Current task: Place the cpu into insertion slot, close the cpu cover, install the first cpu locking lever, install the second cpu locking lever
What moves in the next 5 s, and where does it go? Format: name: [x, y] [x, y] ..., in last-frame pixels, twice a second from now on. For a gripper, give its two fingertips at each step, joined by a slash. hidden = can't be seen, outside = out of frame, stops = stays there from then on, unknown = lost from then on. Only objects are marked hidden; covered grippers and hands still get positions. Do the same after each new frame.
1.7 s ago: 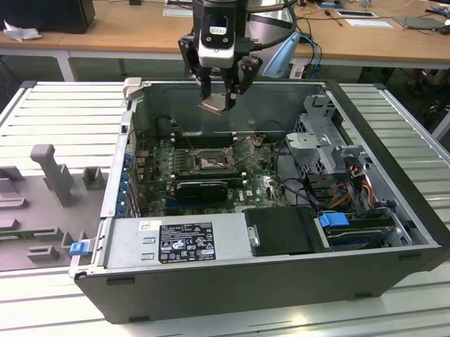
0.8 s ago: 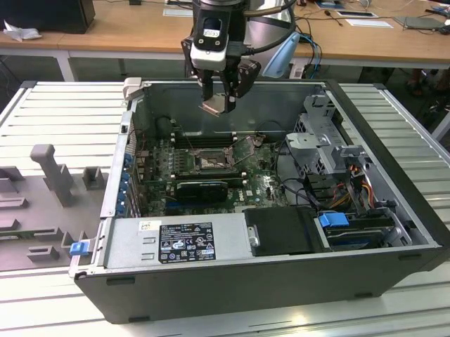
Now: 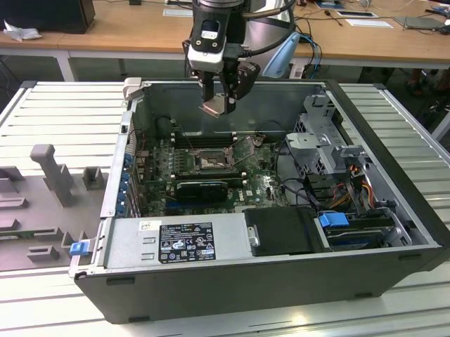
square silver CPU: [215, 105] [216, 107] [216, 108] [216, 109] [217, 110] [217, 111] [218, 113] [219, 116] [220, 122] [220, 127] [219, 131]
gripper: [228, 113]/[210, 102] [228, 115]/[210, 104] [228, 117]/[212, 105] [227, 118]/[214, 105] [227, 119]/[215, 105] [227, 120]/[216, 106] [226, 122]/[217, 108] [225, 124]/[219, 110] [224, 130]/[220, 115] [223, 135]/[221, 120] [222, 140]/[220, 125]

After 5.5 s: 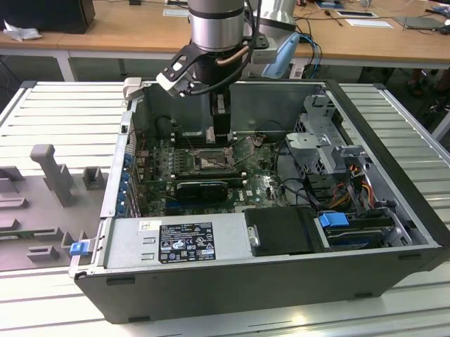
square silver CPU: [219, 136] [218, 139] [218, 143] [217, 145] [215, 148] [214, 152] [213, 156] stops
gripper: [221, 144]/[220, 129] [221, 148]/[220, 133] [221, 152]/[219, 137] [220, 155]/[218, 140] [218, 157]/[217, 143] [215, 160]/[214, 146] [214, 164]/[213, 150] [214, 166]/[213, 151] stops

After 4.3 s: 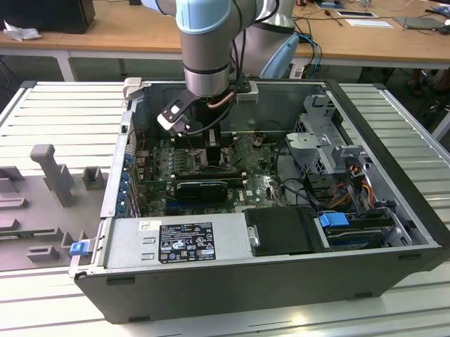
gripper: [214, 167]/[212, 153] [214, 168]/[213, 154] [214, 168]/[212, 154] [214, 169]/[212, 153] [214, 168]/[212, 152] [214, 165]/[213, 150] [214, 159]/[213, 154] [214, 155]/[214, 155] [214, 152]/[214, 152] [217, 152]/[217, 152] [218, 152]/[218, 152]

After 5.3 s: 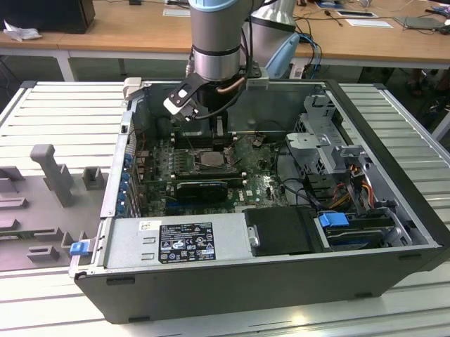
gripper: [218, 151]/[218, 151] [220, 148]/[220, 148] [223, 144]/[223, 144] [227, 142]/[227, 142] [236, 141]/[236, 141] [246, 141]/[246, 141] [251, 141]/[251, 141] [256, 141]/[256, 141] [259, 142]/[259, 142] [260, 145]/[260, 145] [257, 146]/[257, 146]

